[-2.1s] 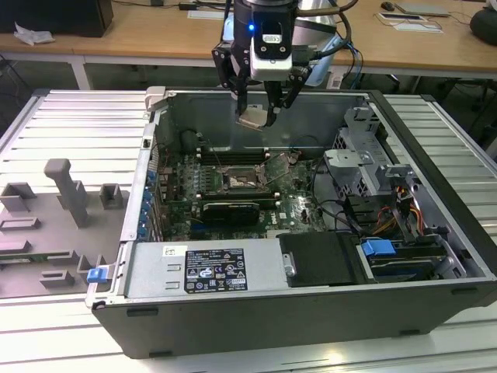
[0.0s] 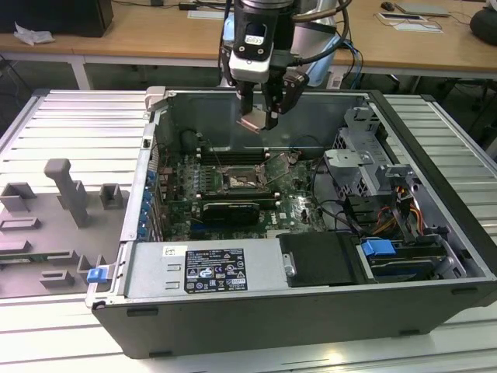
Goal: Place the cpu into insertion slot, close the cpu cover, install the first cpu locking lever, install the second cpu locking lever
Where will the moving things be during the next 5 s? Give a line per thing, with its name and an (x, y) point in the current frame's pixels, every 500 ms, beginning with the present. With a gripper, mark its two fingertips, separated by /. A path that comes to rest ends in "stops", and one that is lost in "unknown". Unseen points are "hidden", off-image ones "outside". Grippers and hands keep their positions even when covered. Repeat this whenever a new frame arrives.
silver CPU chip: (255, 120) (255, 120) (256, 121) (256, 122) (256, 123) (256, 124) (256, 126) (256, 127) stops
gripper: (269, 129)/(248, 117) (269, 131)/(249, 118) (269, 132)/(250, 119) (269, 133)/(251, 119) (269, 134)/(252, 119) (268, 135)/(252, 120) (268, 137)/(252, 122) (268, 139)/(254, 124) stops

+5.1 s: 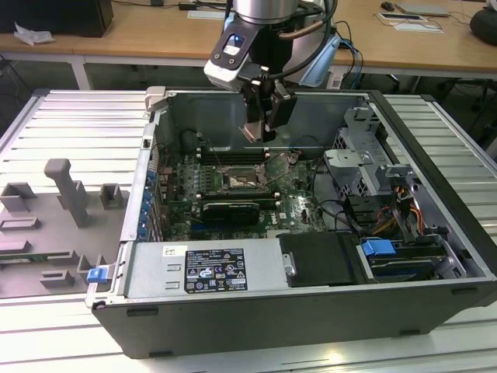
silver CPU chip: (256, 131) (256, 131) (256, 132) (256, 132) (256, 133) (256, 135) (256, 136) (256, 137) (257, 139) stops
gripper: (267, 142)/(254, 126) (267, 143)/(254, 127) (266, 144)/(254, 128) (266, 145)/(254, 128) (265, 145)/(255, 129) (264, 147)/(255, 130) (264, 148)/(255, 131) (263, 149)/(256, 132) (263, 150)/(256, 133) (262, 152)/(256, 136) (262, 155)/(257, 138)

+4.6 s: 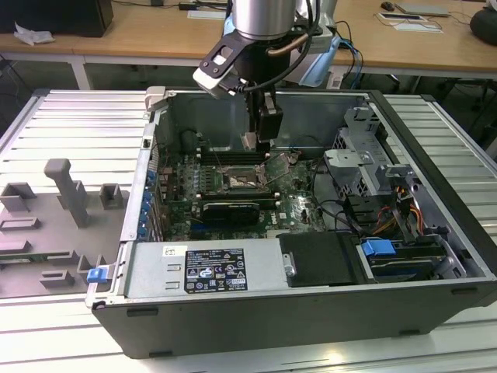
silver CPU chip: (257, 141) (257, 143) (257, 145) (256, 147) (256, 149) (256, 150) (255, 152) (255, 154) (254, 155) stops
gripper: (262, 153)/(256, 136) (262, 155)/(256, 138) (261, 157)/(256, 140) (261, 159)/(256, 142) (261, 160)/(256, 143) (261, 162)/(256, 145) (260, 164)/(256, 147) (259, 166)/(256, 149) (258, 168)/(256, 151) stops

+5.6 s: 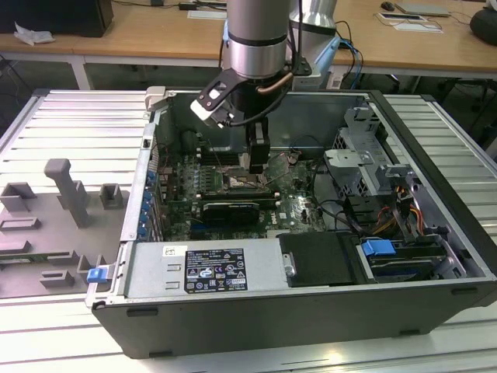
silver CPU chip: (252, 160) (251, 162) (249, 163) (248, 165) (247, 166) (247, 167) (246, 168) (245, 167) (244, 167) (243, 169) (242, 171)
gripper: (256, 174)/(254, 157) (255, 175)/(252, 158) (252, 177)/(249, 160) (251, 178)/(248, 162) (251, 180)/(248, 163) (250, 181)/(248, 164) (250, 181)/(247, 164) (249, 180)/(246, 164) (248, 180)/(246, 164) (247, 183)/(245, 166) (246, 184)/(243, 168)

